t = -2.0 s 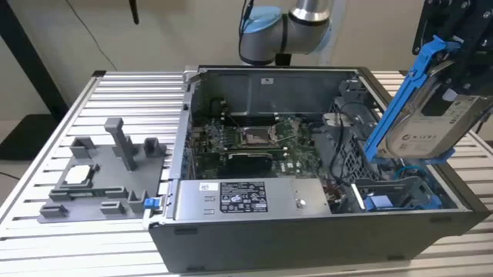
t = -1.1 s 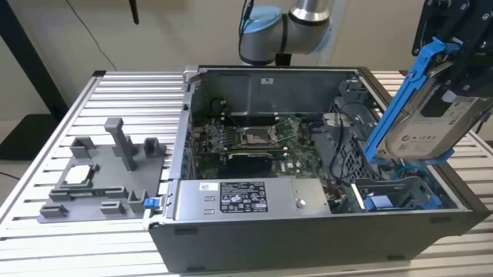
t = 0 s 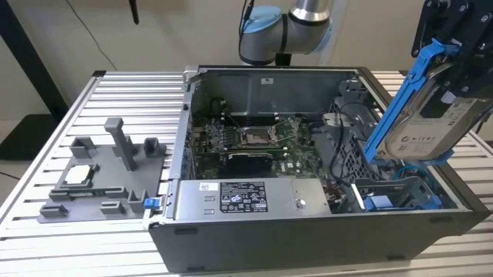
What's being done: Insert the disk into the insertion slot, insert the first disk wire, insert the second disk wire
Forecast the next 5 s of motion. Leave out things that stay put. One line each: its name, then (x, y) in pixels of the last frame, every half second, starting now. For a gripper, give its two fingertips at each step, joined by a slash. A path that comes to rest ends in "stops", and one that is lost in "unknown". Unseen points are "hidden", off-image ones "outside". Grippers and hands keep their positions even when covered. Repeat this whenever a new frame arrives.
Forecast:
hard disk in blue caddy: (438, 109) (438, 112) (436, 117) (434, 120) (434, 120) (434, 121) (433, 124) (430, 128) (426, 135) (424, 139) (421, 144)
gripper: (422, 109)/(422, 109) (422, 111)/(422, 111) (420, 115)/(420, 115) (419, 119)/(419, 119) (419, 120)/(419, 120) (419, 120)/(419, 120) (418, 122)/(418, 122) (415, 127)/(415, 127) (412, 133)/(412, 133) (410, 138)/(410, 138) (410, 142)/(410, 142)

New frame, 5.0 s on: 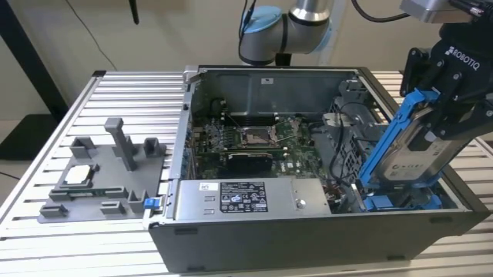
hard disk in blue caddy: (421, 144) (419, 147) (416, 150) (415, 153) (414, 155) (412, 157) (410, 160) (408, 163) (407, 165) (407, 165) (390, 189)
gripper: (410, 142)/(410, 142) (409, 145)/(409, 145) (408, 148)/(408, 148) (406, 150)/(406, 150) (405, 152)/(405, 152) (404, 155)/(404, 155) (401, 158)/(401, 158) (399, 161)/(399, 161) (398, 162)/(398, 162) (398, 163)/(398, 163) (388, 135)/(421, 182)

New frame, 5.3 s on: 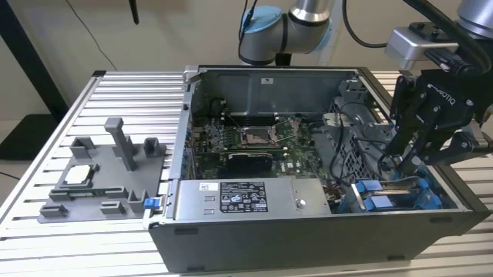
gripper: (388, 134)/(421, 181) (388, 133)/(421, 180) (389, 131)/(422, 177) (385, 128)/(418, 174) (382, 125)/(412, 170) (381, 123)/(411, 167) (383, 122)/(413, 166) (385, 123)/(415, 167) (384, 124)/(414, 168) stops

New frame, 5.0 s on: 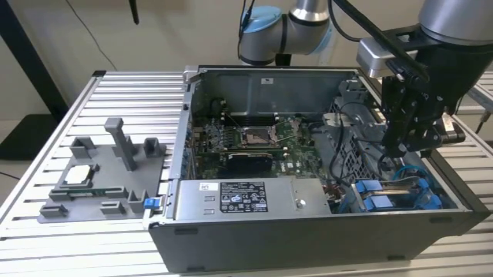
black disk wire: (370, 141) (370, 141) (370, 141) (370, 141) (372, 142) (373, 142) (375, 142) (377, 142) (378, 143) stops
gripper: (381, 124)/(411, 168) (391, 150)/(391, 150) (391, 150)/(391, 150) (391, 150)/(391, 150) (393, 151)/(393, 151) (396, 152)/(396, 152) (400, 154)/(400, 154) (402, 156)/(402, 156) (404, 159)/(404, 159) (405, 162)/(405, 162) (406, 165)/(406, 165)

